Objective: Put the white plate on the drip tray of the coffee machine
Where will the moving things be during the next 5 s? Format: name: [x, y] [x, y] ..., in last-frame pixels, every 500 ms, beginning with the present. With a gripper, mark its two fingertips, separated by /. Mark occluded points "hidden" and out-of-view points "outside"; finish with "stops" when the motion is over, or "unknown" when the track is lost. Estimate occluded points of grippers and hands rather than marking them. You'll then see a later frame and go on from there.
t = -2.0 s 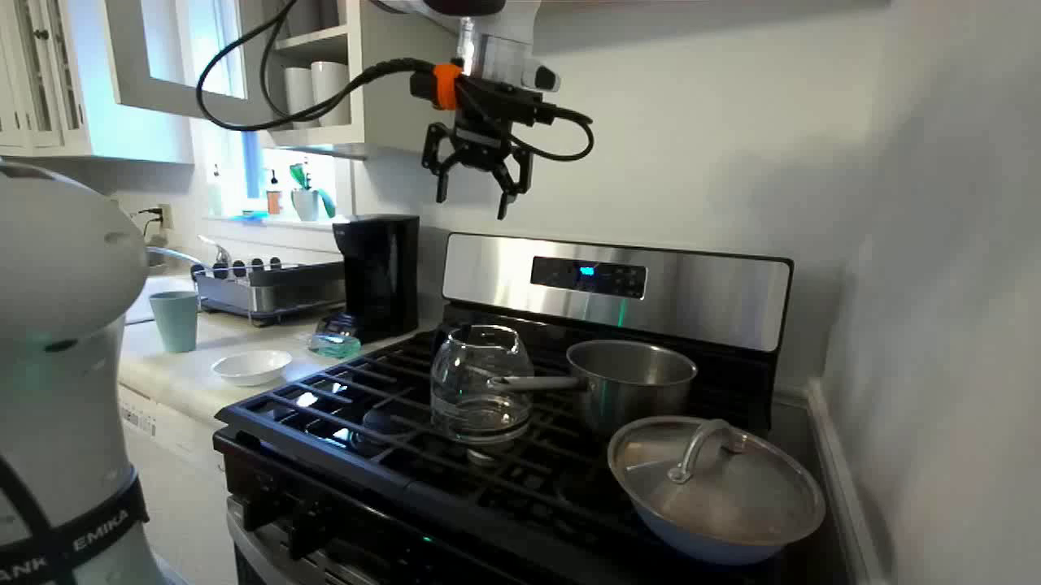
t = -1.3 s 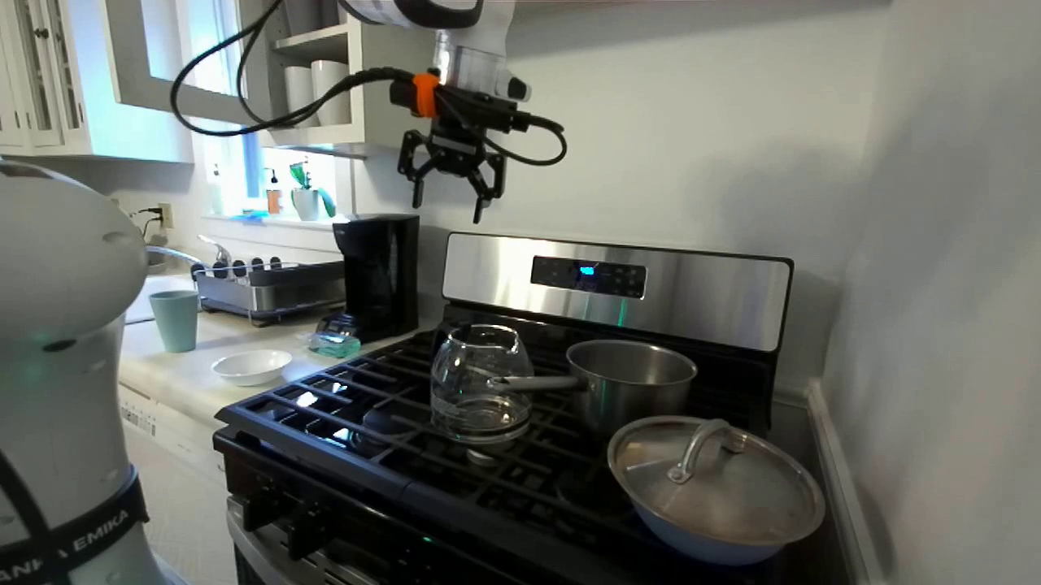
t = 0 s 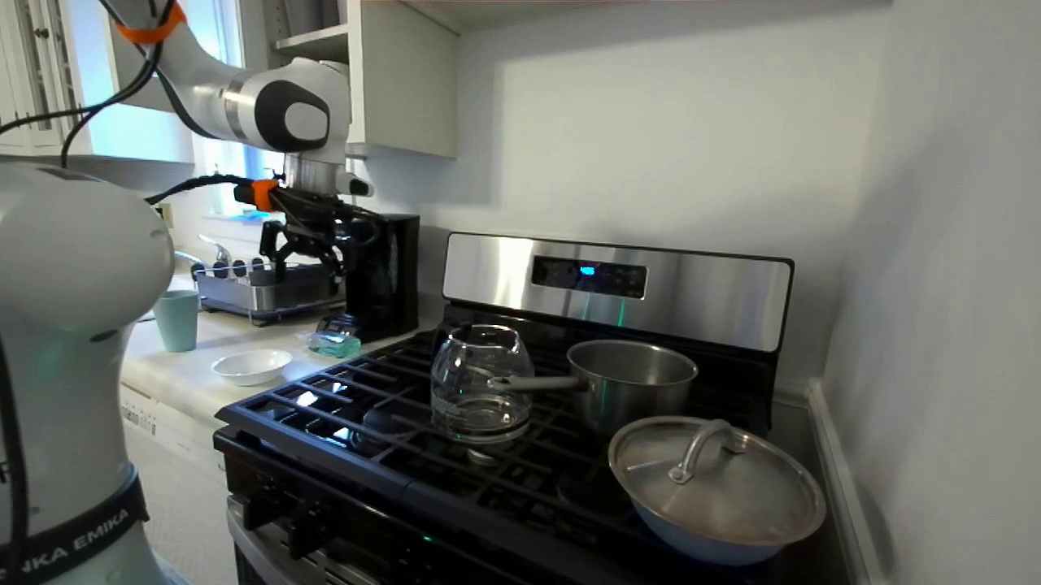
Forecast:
white plate: [252, 367] [252, 367] [252, 367] [252, 367] [252, 367] [252, 368] [250, 366] [248, 341] [266, 298] [273, 288] [281, 288]
gripper: [332, 294]/[284, 284] [320, 314]/[273, 304] [319, 314]/[272, 304] [295, 336]/[248, 324] [296, 356]/[251, 345] [297, 368]/[265, 359] [288, 373]/[279, 370] [277, 352]/[274, 350] [299, 313]/[296, 311] [298, 304]/[296, 301] [301, 304]/[299, 301]

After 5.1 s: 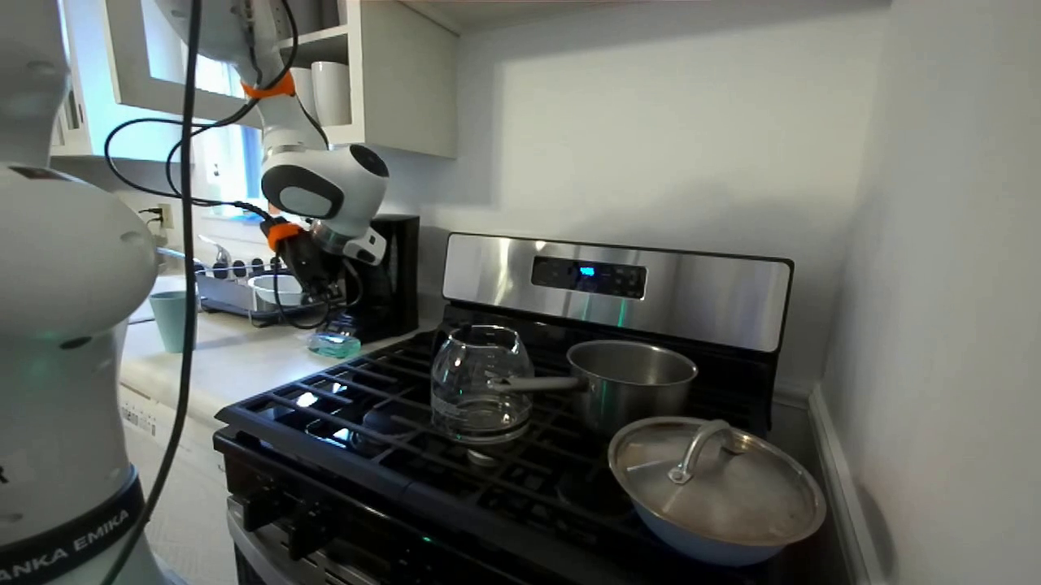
white plate: [283, 289] [315, 286] [332, 290] [349, 295] [363, 300] stops
gripper: [307, 304]/[305, 302] [333, 298]/[331, 296] [358, 304]/[357, 302] [364, 314]/[364, 312] [371, 310]/[371, 308] [371, 314]/[371, 310] [373, 312]/[370, 296] [366, 316]/[361, 293] [359, 310]/[351, 287] [352, 296]/[333, 272] [351, 257]/[323, 242]

